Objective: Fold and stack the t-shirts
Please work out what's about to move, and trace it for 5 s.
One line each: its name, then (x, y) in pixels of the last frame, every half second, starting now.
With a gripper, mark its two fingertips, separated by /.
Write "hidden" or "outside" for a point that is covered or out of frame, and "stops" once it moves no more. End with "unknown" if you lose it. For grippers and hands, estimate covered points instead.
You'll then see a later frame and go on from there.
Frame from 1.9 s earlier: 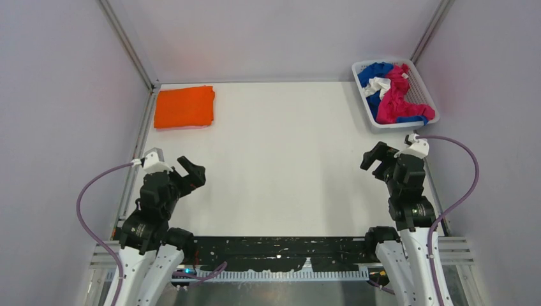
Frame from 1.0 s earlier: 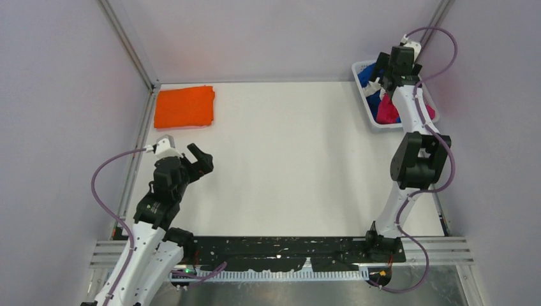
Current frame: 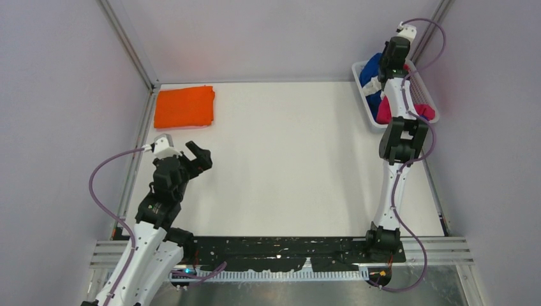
blue panda t-shirt: (377, 85) (400, 68) (368, 73) (336, 79) (289, 170) (287, 197) (293, 196) (294, 195) (303, 173) (309, 157) (319, 166)
white garment: (378, 86) (404, 93) (400, 93) (395, 94) stops
robot's left gripper: (185, 161)/(207, 150) (184, 162)/(206, 152) (183, 164)/(205, 155) (185, 166)/(206, 157) (188, 167)/(209, 158) (209, 178)/(229, 170) (238, 212)/(260, 218) (264, 212)/(279, 218) (267, 197)/(267, 197) (216, 150)/(216, 150) (171, 144)/(171, 145)
robot's right gripper: (388, 54)/(389, 55) outside outside outside (326, 63)/(326, 63) (365, 145)/(366, 146) (379, 151)/(381, 152) (377, 151)/(378, 152) (379, 147)/(380, 148) (419, 119)/(420, 120) (494, 140)/(496, 140)

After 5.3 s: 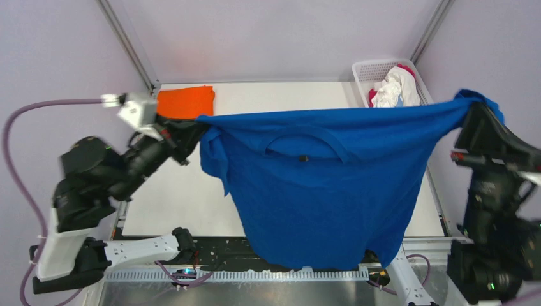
blue panda t-shirt: (325, 176) (317, 173) (304, 169) (297, 166) (292, 164) (292, 164) (296, 163) (300, 160) (295, 159) stops
robot's left gripper: (211, 119)/(212, 119) (223, 135)/(236, 134) (228, 133)/(249, 129) (245, 154)/(267, 154) (217, 106)/(238, 101) (241, 136)/(261, 131) (248, 166)/(267, 161) (289, 202)/(308, 200) (254, 179)/(278, 180) (222, 181)/(242, 177) (232, 175)/(246, 173)
robot's right gripper: (476, 94)/(478, 94) (336, 84)/(346, 86) (318, 96)/(342, 97) (318, 165)/(339, 169) (319, 175)/(340, 179) (319, 175)/(341, 181) (316, 161)/(337, 168) (294, 121)/(314, 124) (314, 124)/(336, 127) (336, 171)/(359, 177) (337, 170)/(361, 176)

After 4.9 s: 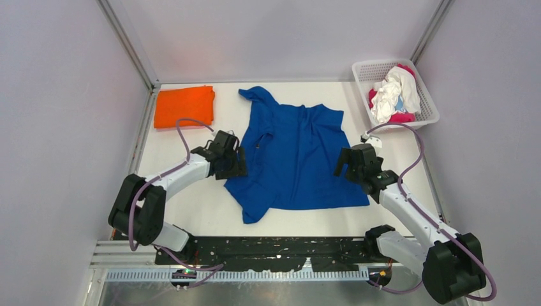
blue panda t-shirt: (294, 159) (294, 159) (294, 159) (295, 158) (292, 159) (290, 161) (292, 154) (282, 156) (276, 191) (277, 196) (276, 185)
robot's left gripper: (230, 176)/(246, 174) (238, 179)/(249, 178) (236, 182)/(238, 182) (237, 173)/(237, 173) (239, 175)/(239, 175) (228, 192)/(229, 192) (224, 169)/(225, 169) (153, 130)/(154, 130) (85, 147)/(85, 147) (166, 102)/(166, 102) (209, 130)/(232, 126)
robot's right gripper: (337, 169)/(361, 175) (337, 170)/(361, 176) (338, 171)/(361, 177) (344, 173)/(368, 181) (351, 191)/(372, 204) (349, 186)/(364, 195) (362, 168)/(363, 168) (416, 131)/(417, 132) (472, 157)/(473, 156) (410, 121)/(411, 121) (348, 137)/(371, 145)

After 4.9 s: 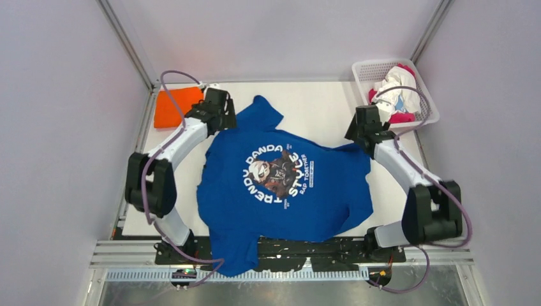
blue panda t-shirt: (276, 186) (278, 181) (279, 179) (278, 175) (276, 166) stops
robot's left gripper: (206, 127)/(229, 123) (218, 129)/(241, 124) (227, 151)/(248, 145) (222, 145)/(240, 135) (221, 134)/(239, 122) (217, 137)/(237, 126) (225, 177)/(245, 168) stops
robot's right gripper: (354, 134)/(371, 141) (345, 131)/(368, 140) (330, 150)/(351, 157) (320, 136)/(339, 143) (316, 116)/(335, 122) (321, 146)/(345, 147) (317, 188)/(342, 188) (337, 197)/(361, 197) (353, 200)/(378, 203) (333, 188)/(351, 194) (334, 191)/(342, 193)

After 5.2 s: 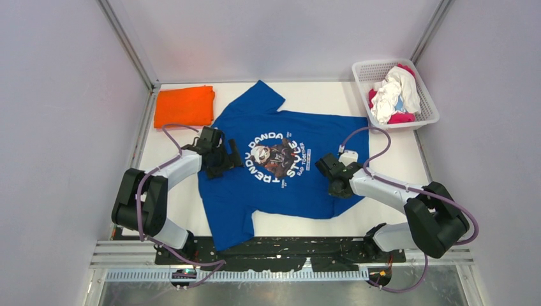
blue panda t-shirt: (276, 166) (276, 166) (277, 167) (277, 167) (278, 167) (279, 167) (279, 167) (279, 166) (281, 160) (282, 152) (283, 152)
robot's left gripper: (222, 174)/(243, 165) (222, 174)/(243, 165) (221, 175)/(242, 166) (221, 176)/(241, 167) (220, 176)/(241, 167) (219, 176)/(240, 167) (222, 152)/(243, 144) (220, 161)/(240, 153) (215, 160)/(235, 150) (215, 154)/(235, 143) (225, 197)/(249, 193)
robot's right gripper: (339, 192)/(340, 193) (351, 203)/(352, 203) (350, 211)/(354, 213) (351, 188)/(373, 204) (317, 194)/(340, 202) (352, 190)/(372, 207) (340, 158)/(362, 169) (325, 133)/(345, 141) (321, 115)/(341, 122) (326, 114)/(346, 121) (323, 146)/(344, 152)

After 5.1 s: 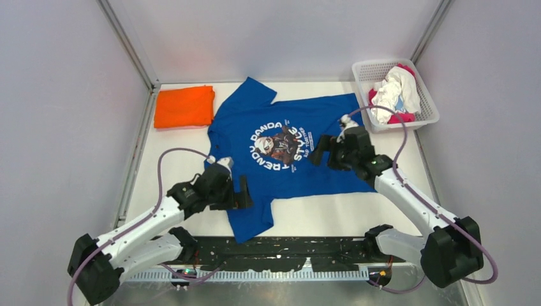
robot's left gripper: (230, 205)/(252, 203) (239, 225)/(258, 225) (232, 224)/(252, 222) (224, 227)/(246, 225) (222, 235)/(238, 236) (227, 235)/(238, 237) (236, 230)/(236, 230) (236, 232)/(236, 232) (236, 233)/(236, 233) (235, 246)/(235, 246) (251, 223)/(251, 223)
robot's right gripper: (308, 159)/(329, 162) (246, 204)/(263, 199) (248, 210)/(268, 208) (285, 191)/(305, 194) (330, 173)/(351, 183) (353, 172)/(373, 186) (363, 179)/(380, 196) (362, 184)/(375, 197) (369, 184)/(370, 185) (374, 191)/(375, 191) (367, 193)/(368, 194)

